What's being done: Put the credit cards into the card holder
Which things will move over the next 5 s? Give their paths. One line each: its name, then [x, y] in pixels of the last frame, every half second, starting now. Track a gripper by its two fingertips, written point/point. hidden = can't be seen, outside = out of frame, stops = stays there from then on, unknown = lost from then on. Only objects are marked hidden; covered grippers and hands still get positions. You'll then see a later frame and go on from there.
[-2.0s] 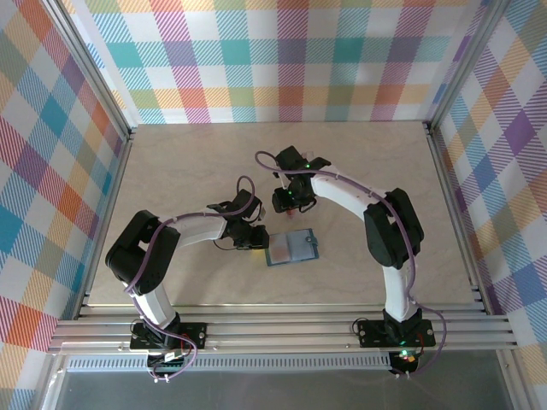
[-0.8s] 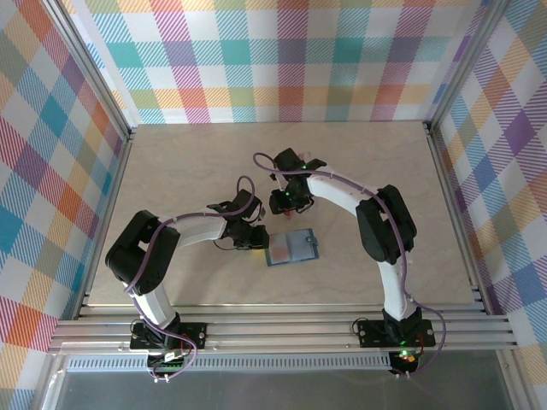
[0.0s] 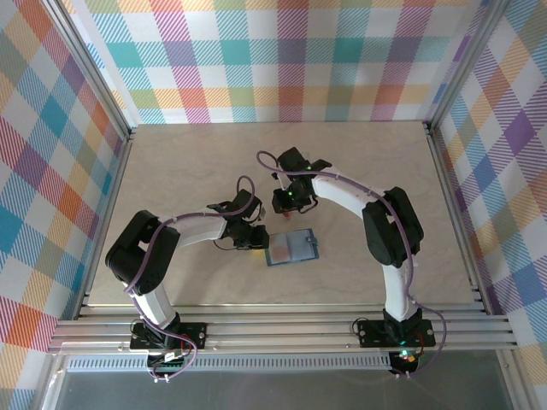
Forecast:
robot's left gripper: [263, 246]/[267, 246] [263, 246]/[267, 246] [263, 246]/[267, 246] [263, 246]/[267, 246] [263, 246]/[267, 246] [263, 247]/[267, 246] [266, 222]/[269, 221] [279, 205]/[279, 205] [287, 197]/[287, 197] stops
robot's right gripper: [277, 210]/[283, 208] [278, 209]/[284, 207] [280, 211]/[285, 210] [285, 209]/[285, 209] [291, 203]/[291, 203] [290, 209]/[290, 209] [289, 210]/[289, 210] [288, 210]/[289, 210] [290, 209]/[290, 209] [293, 209]/[293, 209] [296, 209]/[296, 209]

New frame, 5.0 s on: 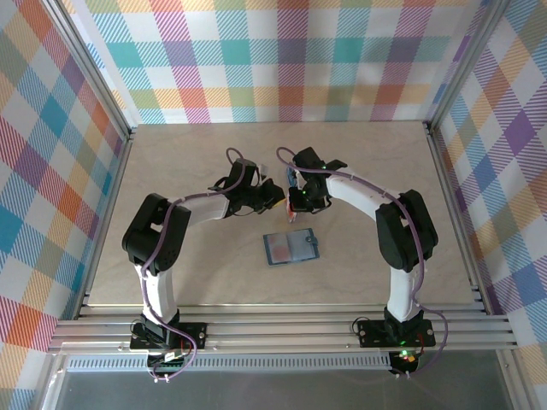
red and white credit card: [291, 208] [294, 207] [296, 206] [297, 203] [300, 198] [303, 198] [302, 225] [298, 241] [297, 250] stops
robot's left gripper: [285, 198]/[286, 198] [292, 207]/[293, 207] [293, 210]/[294, 210] [294, 210]/[295, 209] [294, 211]/[295, 210] [287, 199]/[292, 197] [266, 238]/[277, 237] [262, 247]/[274, 248] stops
robot's right gripper: [296, 209]/[296, 209] [297, 209]/[297, 209] [294, 208]/[297, 208] [296, 206]/[297, 206] [302, 201]/[302, 201] [309, 194]/[310, 194] [311, 223]/[311, 223] [307, 248]/[307, 248] [303, 252]/[303, 252] [303, 254]/[303, 254] [304, 256]/[304, 256]

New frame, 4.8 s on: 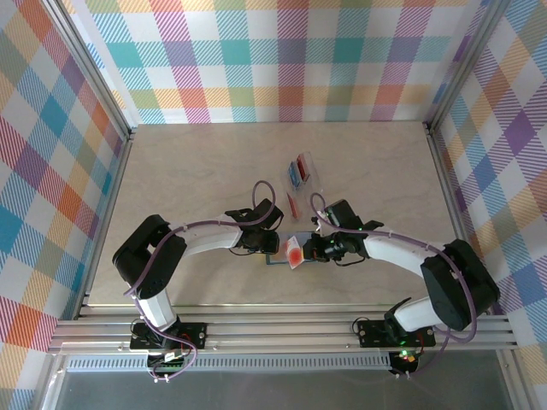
red and white credit card: [294, 252] [292, 251] [290, 249] [286, 249] [283, 250] [282, 251] [282, 251] [279, 250] stops
robot's right gripper: [303, 256]/[303, 256] [305, 253]/[305, 253] [300, 251]/[301, 251] [293, 252]/[294, 252] [291, 254]/[291, 254] [292, 257]/[292, 257] [292, 256]/[292, 256] [289, 255]/[290, 255] [289, 257]/[289, 257] [286, 258]/[286, 258] [285, 258]/[293, 257]

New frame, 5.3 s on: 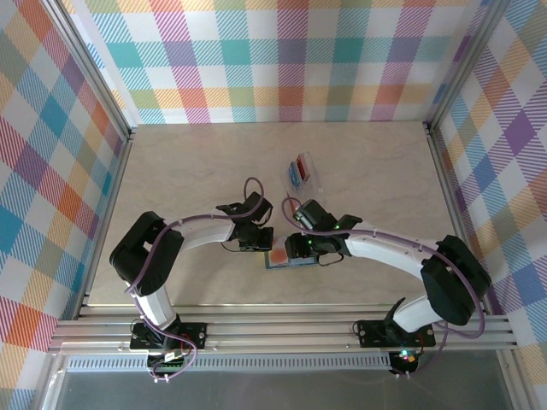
robot's right gripper: [290, 250]/[303, 248] [294, 245]/[306, 243] [293, 247]/[305, 245] [295, 248]/[300, 247] [294, 247]/[297, 246] [295, 241]/[304, 239] [299, 245]/[308, 242] [301, 243]/[302, 243] [297, 241]/[297, 241] [291, 241]/[291, 241] [278, 245]/[288, 244]

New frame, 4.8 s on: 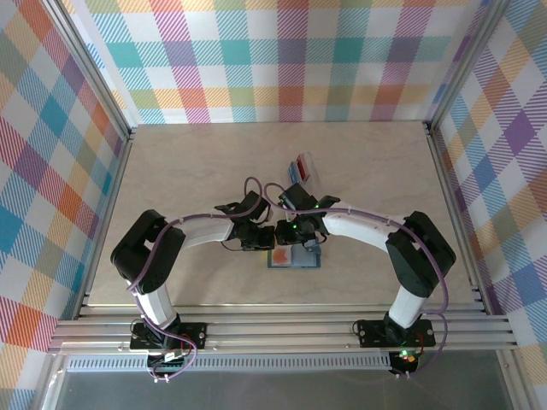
robot's left gripper: [271, 247]/[272, 247] [272, 247]/[273, 247] [272, 247]/[273, 247] [272, 247]/[273, 247] [272, 247]/[273, 247] [271, 247]/[273, 247] [267, 248]/[271, 247] [257, 242]/[265, 240] stops
robot's right gripper: [279, 240]/[286, 239] [276, 252]/[287, 251] [282, 243]/[300, 241] [293, 255]/[312, 254] [290, 257]/[308, 257] [280, 253]/[295, 252] [271, 254]/[287, 253] [265, 257]/[282, 256] [265, 227]/[286, 223] [282, 205]/[292, 203] [283, 211]/[292, 209]

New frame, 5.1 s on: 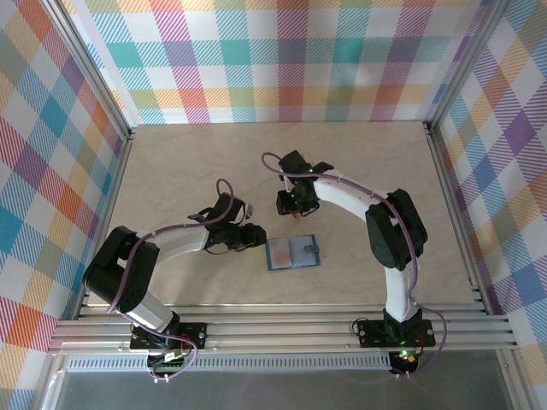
robot's left gripper: [256, 243]/[265, 240] [256, 243]/[265, 240] [256, 243]/[265, 240] [256, 243]/[265, 240] [256, 243]/[265, 240] [256, 243]/[265, 240] [257, 243]/[264, 240] [276, 213]/[276, 213] [287, 204]/[287, 204] stops
robot's right gripper: [283, 211]/[292, 209] [281, 211]/[292, 210] [280, 210]/[289, 209] [282, 209]/[288, 209] [285, 208]/[288, 208] [287, 206]/[288, 206] [291, 205]/[291, 205] [292, 205]/[292, 205] [293, 205]/[293, 205] [294, 206]/[295, 206] [301, 196]/[301, 196]

